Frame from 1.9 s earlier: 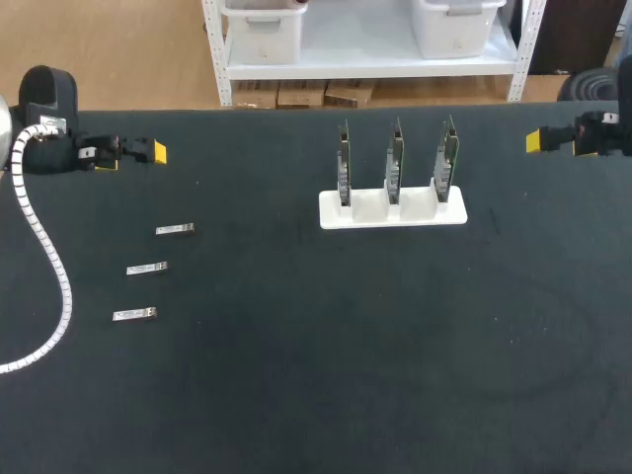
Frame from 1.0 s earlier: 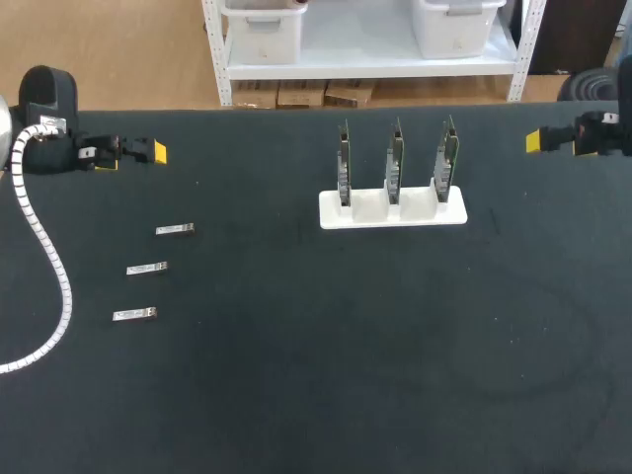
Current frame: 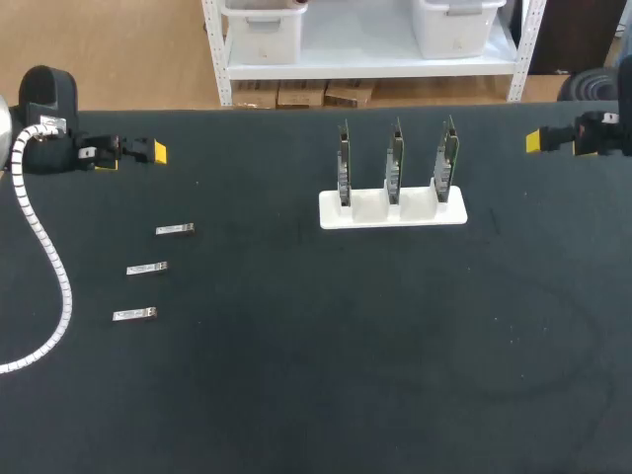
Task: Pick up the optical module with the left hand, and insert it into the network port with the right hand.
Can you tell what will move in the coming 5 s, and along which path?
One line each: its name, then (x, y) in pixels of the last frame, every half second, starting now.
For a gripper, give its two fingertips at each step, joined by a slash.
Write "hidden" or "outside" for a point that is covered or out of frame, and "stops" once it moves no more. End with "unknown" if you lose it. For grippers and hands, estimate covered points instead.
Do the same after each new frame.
robot's left gripper: (115, 163)/(161, 157) (114, 157)/(160, 159) (116, 161)/(152, 188) (122, 170)/(142, 209) (140, 188)/(154, 235) (141, 182)/(164, 220) (136, 188)/(154, 234) (154, 198)/(165, 249) (158, 195)/(167, 243) (158, 206)/(167, 252) (159, 212)/(168, 256)

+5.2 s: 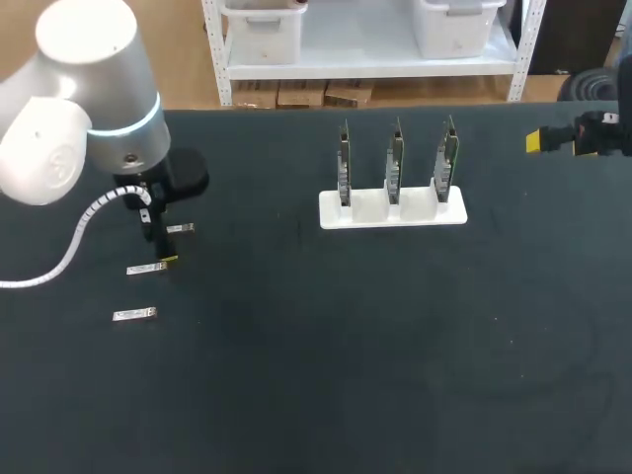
silver optical module: (175, 229) (175, 229) (180, 220) (187, 209) (196, 194) (215, 166) (233, 137) (226, 129) (269, 110) (314, 92) (325, 94)
robot's left gripper: (160, 213)/(169, 257) (160, 216)/(168, 258) (162, 222)/(168, 251) (169, 231)/(170, 237) (182, 195)/(183, 200) (170, 183)/(172, 188) (225, 152)/(226, 157) (218, 141)/(220, 147) (264, 121)/(266, 127) (312, 106)/(313, 112) (332, 112)/(333, 117)

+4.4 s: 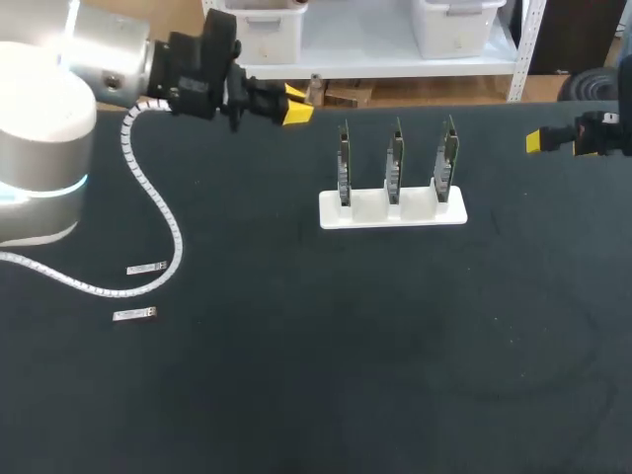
silver optical module: (312, 92) (323, 94) (334, 96) (342, 98) (345, 101) (348, 103) stops
robot's left gripper: (308, 106)/(309, 111) (329, 112)/(330, 117) (338, 113)/(338, 118) (343, 115)/(344, 120) (348, 118)/(349, 123) stops
robot's right gripper: (531, 146)/(574, 150) (531, 146)/(574, 150) (531, 146)/(574, 150) (531, 146)/(574, 150) (531, 146)/(574, 150) (531, 146)/(574, 150) (531, 146)/(574, 150) (531, 146)/(574, 150) (531, 146)/(574, 150) (524, 131)/(565, 118) (479, 119)/(508, 101)

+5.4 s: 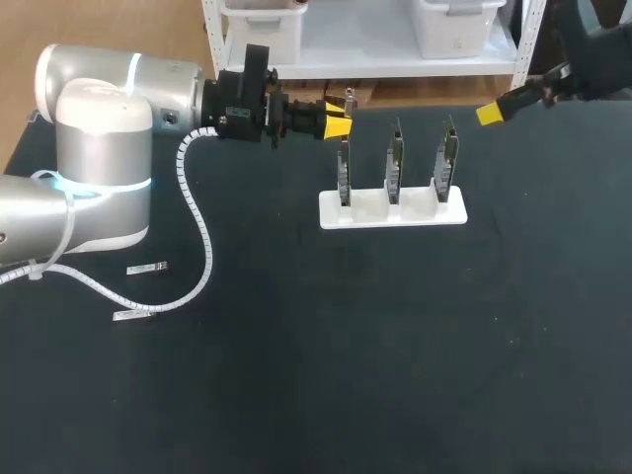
robot's right gripper: (482, 117)/(505, 103) (422, 118)/(433, 93) (404, 117)/(407, 91) (390, 124)/(390, 91) (387, 115)/(385, 81) (369, 115)/(367, 84) (360, 118)/(356, 87) (353, 115)/(347, 84) (348, 113)/(342, 83) (348, 115)/(342, 85) (346, 103)/(343, 87)

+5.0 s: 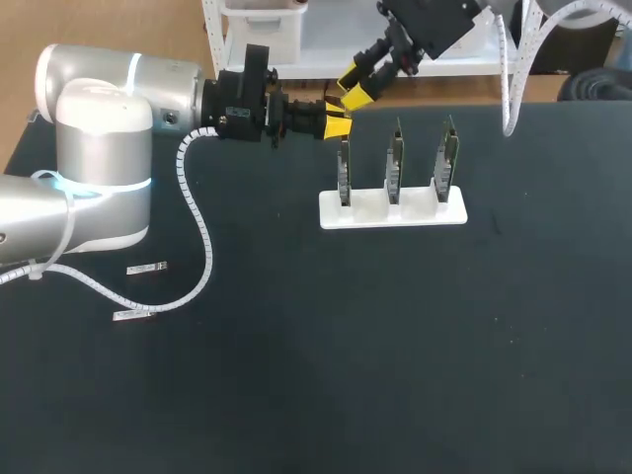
silver optical module: (350, 106) (350, 106) (351, 106) (355, 108) (358, 110) (360, 112) (361, 112) (362, 112) (363, 113) (362, 114) (357, 118)
robot's left gripper: (348, 119)/(349, 124) (348, 117)/(349, 122) (348, 110)/(350, 133) (342, 98)/(344, 134) (334, 104)/(336, 140) (326, 104)/(330, 142) (323, 106)/(328, 144) (323, 113)/(329, 150) (323, 121)/(329, 157) stops
robot's right gripper: (346, 103)/(343, 87) (347, 96)/(346, 92) (350, 94)/(349, 89) (356, 95)/(355, 90) (359, 98)/(358, 93) (360, 99)/(360, 94) (361, 98)/(360, 93) (362, 99)/(362, 94) (363, 100)/(362, 95) (363, 100)/(362, 95) (356, 105)/(355, 100)

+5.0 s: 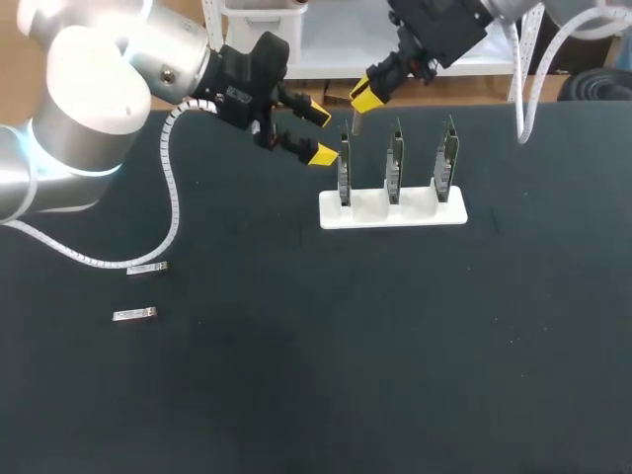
silver optical module: (357, 118) (353, 119) (348, 120) (346, 120) (347, 121) (345, 124) (345, 126) (346, 127) (347, 130) (347, 132) (345, 138)
robot's right gripper: (356, 105)/(355, 100) (348, 106)/(347, 101) (343, 107)/(342, 101) (343, 107)/(343, 102) (343, 109)/(342, 104) (340, 110)/(339, 105) (340, 112)/(339, 107) (341, 115)/(341, 109) (343, 118)/(342, 113) (343, 120)/(343, 115) (343, 126)/(342, 108)

